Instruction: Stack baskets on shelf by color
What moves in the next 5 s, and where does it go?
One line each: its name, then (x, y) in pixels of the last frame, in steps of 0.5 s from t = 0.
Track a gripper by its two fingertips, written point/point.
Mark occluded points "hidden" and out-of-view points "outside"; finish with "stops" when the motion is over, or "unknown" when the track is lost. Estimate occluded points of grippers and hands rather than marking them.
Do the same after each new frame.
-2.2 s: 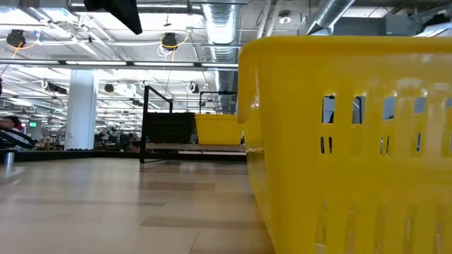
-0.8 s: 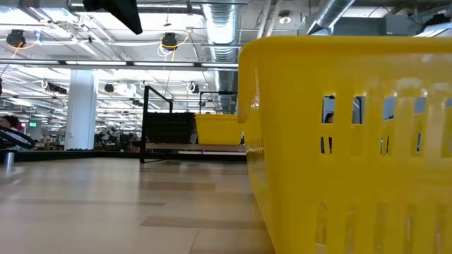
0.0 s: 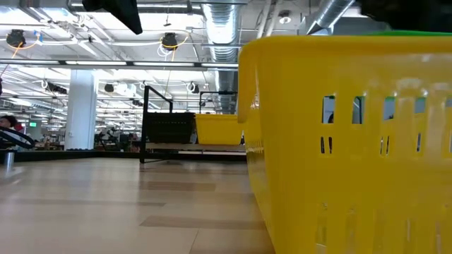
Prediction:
green plastic basket: (404, 69) (288, 37) (279, 67) (278, 86) hidden hidden hidden hidden hidden hidden hidden
robot's right gripper: (403, 89)/(403, 89) (290, 49)/(290, 50) (277, 74)/(277, 74) (275, 99)/(275, 99) (292, 104)/(292, 104) (291, 101)/(291, 101) (293, 109)/(293, 109) (287, 109)/(287, 109) (285, 109)/(285, 109) (291, 112)/(291, 112) (292, 112)/(292, 112)

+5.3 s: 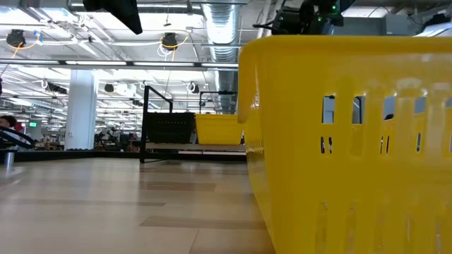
green plastic basket: hidden hidden hidden hidden hidden (287, 112) (285, 110) (282, 107) (286, 116) (288, 123) (288, 123)
yellow plastic basket: (220, 129) (220, 129) (220, 129) (220, 129) (220, 129) (229, 128) stops
robot's right gripper: (292, 113)/(292, 113) (293, 113)/(293, 113) (288, 110)/(288, 110) (290, 111)/(290, 111) (289, 124)/(289, 124) (283, 97)/(283, 97) (298, 97)/(298, 97) (282, 93)/(282, 93) (302, 106)/(303, 106) (299, 109)/(299, 109) (296, 108)/(300, 109)

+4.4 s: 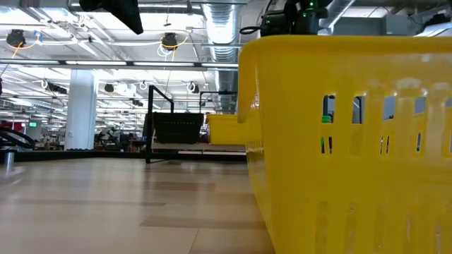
green plastic basket: (288, 123) (288, 123) (288, 123) (288, 123) (288, 123) (290, 130) (292, 132) (296, 132) (297, 126) (299, 127) (300, 129)
robot's right gripper: (299, 109)/(299, 109) (296, 108)/(300, 109) (287, 96)/(292, 97) (291, 96)/(295, 97) (301, 112)/(302, 112) (297, 112)/(298, 112) (292, 107)/(293, 107) (295, 99)/(296, 99) (309, 101)/(309, 101) (310, 115)/(310, 115) (317, 132)/(317, 132)

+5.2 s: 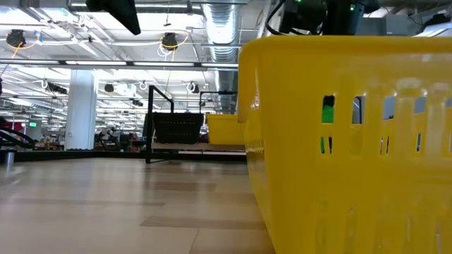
green plastic basket: (300, 130) (298, 130) (297, 133) (294, 134) (297, 136) (299, 142) (299, 145) stops
robot's left gripper: (138, 34)/(138, 34) (138, 34)/(138, 34) (138, 34)/(138, 34) (138, 34)/(138, 34) (138, 34)/(138, 34) (138, 34)/(138, 34) (138, 34)/(138, 34) (154, 26)/(154, 26) (159, 35)/(159, 35) stops
robot's right gripper: (317, 131)/(317, 131) (313, 128)/(313, 129) (311, 132)/(311, 132) (302, 142)/(307, 143) (296, 134)/(307, 135) (291, 123)/(308, 124) (293, 115)/(309, 116) (312, 81)/(322, 85) (355, 31)/(363, 39) (357, 71)/(366, 74) (340, 115)/(351, 114)

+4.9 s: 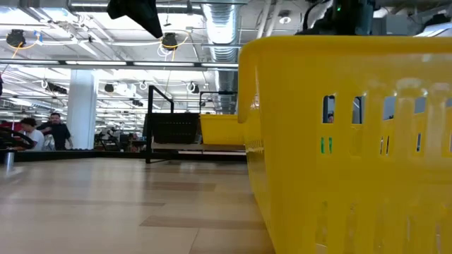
green plastic basket: (299, 145) (299, 145) (299, 145) (299, 145) (300, 144) (300, 119) hidden hidden (273, 76) (268, 75) (260, 80)
robot's right gripper: (340, 110)/(350, 110) (324, 121)/(340, 120) (314, 125)/(331, 124) (321, 157)/(339, 157) (327, 165)/(329, 165) (325, 131)/(326, 132) (313, 84)/(314, 84) (299, 95)/(300, 95) (288, 93)/(289, 93) (285, 95)/(286, 95) (247, 92)/(248, 93)

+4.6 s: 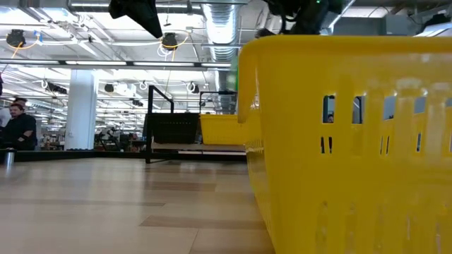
green plastic basket: (267, 75) (258, 81) (253, 85) hidden hidden hidden hidden hidden hidden hidden hidden
robot's right gripper: (275, 93)/(276, 93) (256, 99)/(257, 100) (258, 99)/(259, 99) (295, 109)/(296, 109) (284, 106)/(285, 106) (266, 101)/(267, 102) (303, 113)/(304, 113) (327, 136)/(328, 136) (303, 134)/(304, 134) (300, 134)/(300, 134) (292, 132)/(298, 133)

